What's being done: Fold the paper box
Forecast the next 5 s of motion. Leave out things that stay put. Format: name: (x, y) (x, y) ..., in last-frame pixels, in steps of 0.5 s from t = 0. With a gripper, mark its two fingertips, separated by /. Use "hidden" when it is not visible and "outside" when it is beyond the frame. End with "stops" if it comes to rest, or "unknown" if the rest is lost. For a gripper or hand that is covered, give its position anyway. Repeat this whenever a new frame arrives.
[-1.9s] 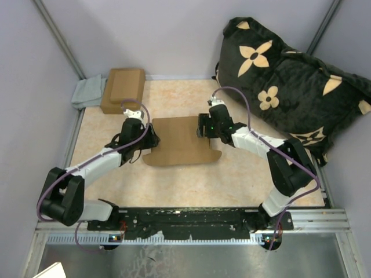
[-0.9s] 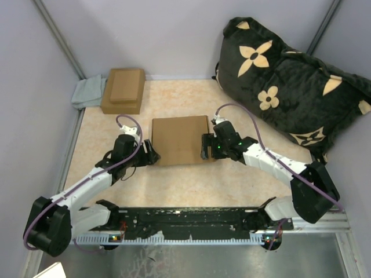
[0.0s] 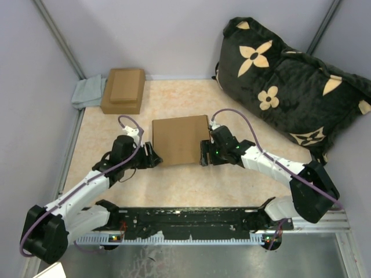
robot's left gripper: (153, 161)/(162, 160) (151, 162)/(161, 161) (146, 157)/(158, 155) (151, 161)/(161, 160) (153, 162)/(161, 161) (152, 164)/(161, 163) (152, 162)/(161, 161) (153, 163)/(161, 162) (154, 165)/(162, 164) (157, 165)/(164, 164) (158, 166)/(165, 165)

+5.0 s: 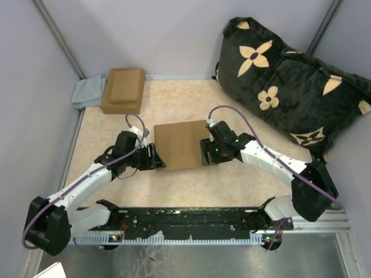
brown cardboard box: (183, 145) (183, 145) (183, 146) (184, 146) (184, 146) (184, 147) (185, 147) (185, 148) (187, 140) (187, 135) (187, 134)
robot's left gripper: (158, 166)/(165, 165) (159, 167)/(166, 166) (158, 167)/(166, 166) (159, 168)/(166, 167) (161, 169)/(167, 168) (162, 171)/(168, 170) (163, 171)/(170, 170) (165, 174)/(171, 172) (162, 163)/(169, 162) (159, 151)/(166, 148) (158, 156)/(165, 153)
robot's right gripper: (203, 163)/(216, 161) (202, 162)/(217, 160) (202, 163)/(217, 160) (204, 164)/(219, 160) (204, 161)/(220, 158) (204, 161)/(220, 158) (205, 161)/(221, 157) (206, 160)/(222, 156) (205, 158)/(221, 155) (202, 151)/(217, 149) (204, 153)/(220, 151)

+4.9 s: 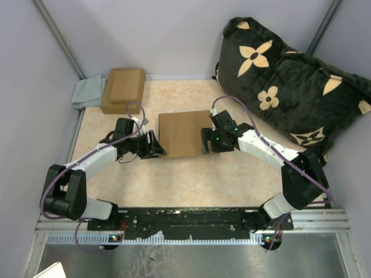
robot's left gripper: (158, 156)/(166, 153) (157, 156)/(165, 153) (160, 157)/(167, 155) (163, 159)/(169, 157) (164, 161)/(169, 159) (162, 161)/(168, 158) stops

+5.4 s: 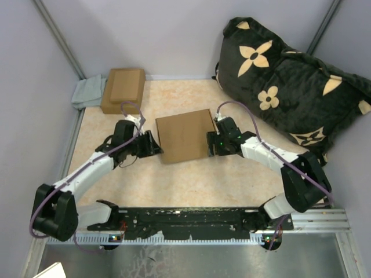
brown cardboard box: (187, 137) (187, 137) (188, 136) (189, 134) (191, 133) (195, 136) (192, 139) (188, 141) stops
robot's left gripper: (156, 153)/(163, 151) (163, 132)/(169, 131) (187, 124)/(192, 124) (193, 127)/(197, 127) (198, 128)/(201, 128) (200, 131)/(203, 132) (197, 135)/(201, 136) (190, 135)/(196, 136) (195, 138)/(199, 138) (196, 139)/(199, 139) (177, 133)/(187, 133)
robot's right gripper: (209, 153)/(223, 152) (217, 154)/(217, 154) (217, 154)/(217, 154) (212, 147)/(212, 147) (202, 148)/(202, 148) (187, 155)/(187, 155) (186, 158)/(186, 158) (207, 155)/(207, 155) (218, 162)/(218, 162) (215, 152)/(215, 152) (214, 136)/(232, 138)

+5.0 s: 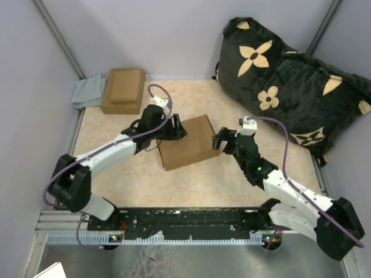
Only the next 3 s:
brown cardboard box: (187, 142) (187, 143) (187, 144) (187, 147) (187, 150) stops
robot's left gripper: (176, 133)/(186, 133) (153, 154)/(165, 151) (153, 154)/(165, 152) (156, 155)/(166, 153) (150, 150)/(165, 148) (139, 143)/(157, 142) (133, 146)/(153, 146)
robot's right gripper: (214, 136)/(233, 138) (211, 136)/(229, 138) (204, 141)/(216, 142) (206, 150)/(216, 150) (207, 153)/(219, 152) (209, 139)/(228, 139) (210, 137)/(228, 137)

